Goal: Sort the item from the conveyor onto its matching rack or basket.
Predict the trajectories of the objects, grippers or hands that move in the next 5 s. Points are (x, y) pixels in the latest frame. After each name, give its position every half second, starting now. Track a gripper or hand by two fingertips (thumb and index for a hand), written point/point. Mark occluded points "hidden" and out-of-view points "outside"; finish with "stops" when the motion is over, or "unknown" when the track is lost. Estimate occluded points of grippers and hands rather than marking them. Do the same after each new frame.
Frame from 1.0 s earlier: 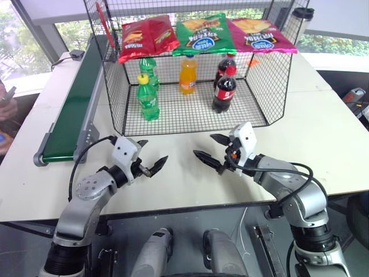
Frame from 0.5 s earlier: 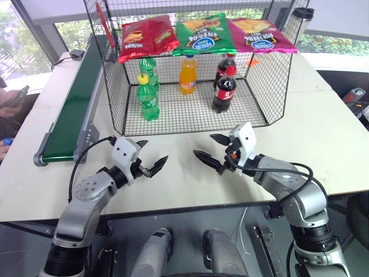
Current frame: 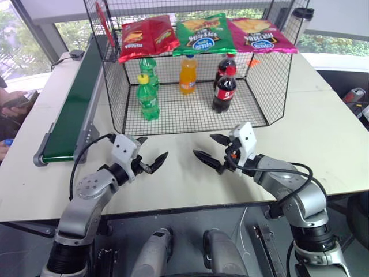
orange soda bottle with blue cap: (2, 148) (4, 137) (75, 30) (88, 38) (80, 51) (71, 67) (62, 85) (51, 109) (46, 129) (59, 106) (157, 139)
left gripper: (148, 137)/(168, 152) (146, 136)/(167, 150) (91, 124)/(118, 129) (47, 129)/(77, 133) (44, 134)/(74, 137) (37, 134)/(67, 136) (35, 136)/(66, 137) (36, 132)/(67, 133) (46, 130)/(75, 134) (68, 110)/(93, 111) (158, 143)/(175, 155)
right gripper: (210, 135)/(193, 151) (209, 136)/(193, 151) (197, 129)/(183, 151) (179, 123)/(170, 154) (183, 129)/(175, 158) (183, 126)/(173, 153) (184, 123)/(173, 148) (186, 124)/(175, 149) (186, 121)/(174, 146) (186, 118)/(175, 144) (186, 116)/(173, 140)
hand on the right: (4, 142)/(10, 148) (2, 130)/(10, 143) (66, 14)/(73, 11) (80, 22)/(89, 19) outside outside outside outside outside outside outside

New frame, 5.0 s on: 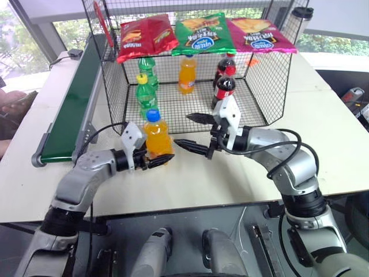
orange soda bottle with blue cap: (157, 139) (176, 136) (182, 133) (181, 131) (182, 131) (187, 126) (189, 100) (194, 96) (190, 99) (191, 103) (191, 103)
left gripper: (158, 143)/(175, 155) (176, 141)/(192, 154) (182, 139)/(198, 152) (181, 136)/(198, 151) (180, 132)/(199, 154) (161, 125)/(176, 143) (145, 119)/(164, 133) (144, 117)/(165, 130) (146, 118)/(167, 131) (147, 120)/(168, 133) (149, 125)/(169, 138)
right gripper: (186, 116)/(173, 140) (186, 116)/(173, 140) (187, 115)/(173, 139) (188, 119)/(175, 136) (189, 118)/(176, 135) (193, 114)/(180, 128) (195, 91)/(182, 99) (200, 88)/(187, 94) (194, 87)/(180, 94) (199, 84)/(180, 94) (212, 100)/(191, 115)

